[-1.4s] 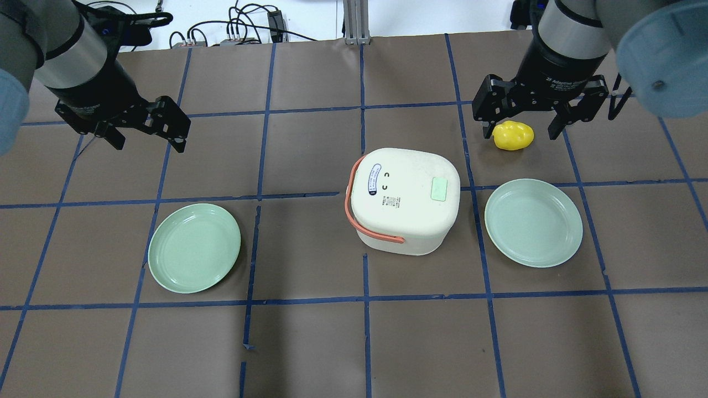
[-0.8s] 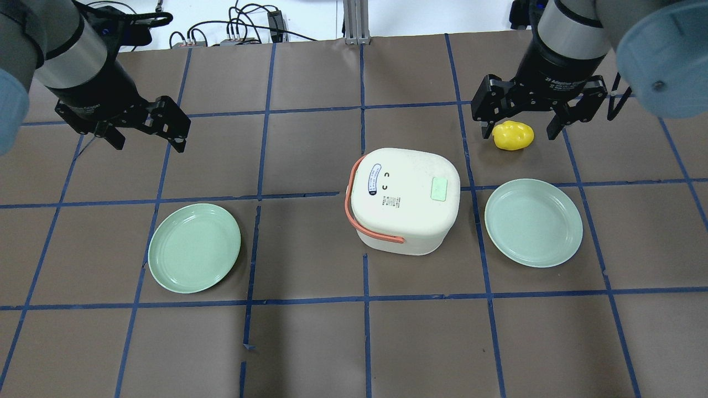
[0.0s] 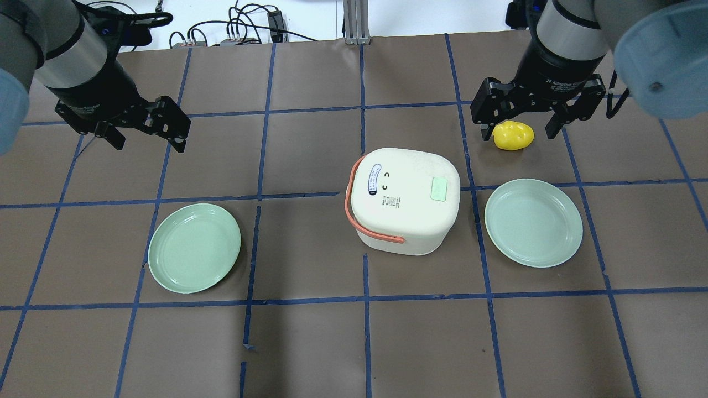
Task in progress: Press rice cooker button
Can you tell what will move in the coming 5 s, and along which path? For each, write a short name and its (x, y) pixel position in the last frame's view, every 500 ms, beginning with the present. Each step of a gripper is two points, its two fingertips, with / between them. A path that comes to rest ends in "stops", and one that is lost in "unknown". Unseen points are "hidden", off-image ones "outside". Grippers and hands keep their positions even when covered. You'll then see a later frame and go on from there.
white rice cooker lid: (405, 190) (405, 190) (405, 190) (405, 190) (405, 190) (405, 190) (405, 190) (405, 190) (405, 189) (400, 186) (384, 174)
robot's right gripper: (486, 135)/(546, 135) (486, 135)/(545, 133) (481, 137)/(540, 136) (442, 146)/(497, 147) (430, 162)/(438, 162) (430, 169)/(432, 169) (432, 180)/(434, 180) (435, 186)/(437, 186) (436, 192)/(438, 192) (440, 178)/(446, 178) (484, 116)/(524, 114)

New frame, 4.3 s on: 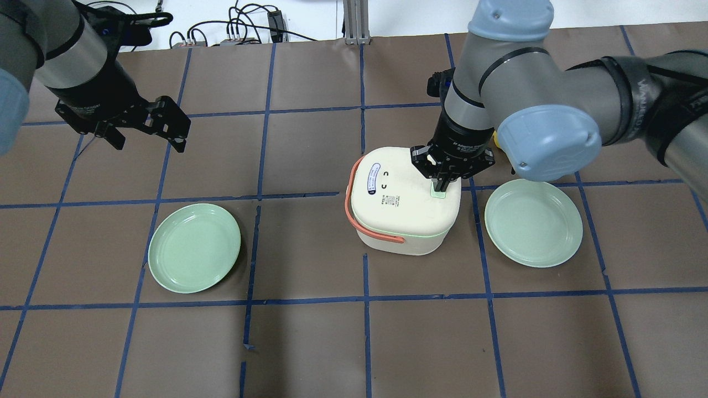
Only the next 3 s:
white rice cooker lid: (405, 189) (389, 178) (373, 166) (360, 157) stops
robot's right gripper: (437, 187)/(440, 187) (466, 132)/(495, 131) (500, 102)/(561, 100) (494, 104)/(554, 104) (491, 110)/(552, 110) (489, 121)/(549, 123) (486, 126)/(547, 128)

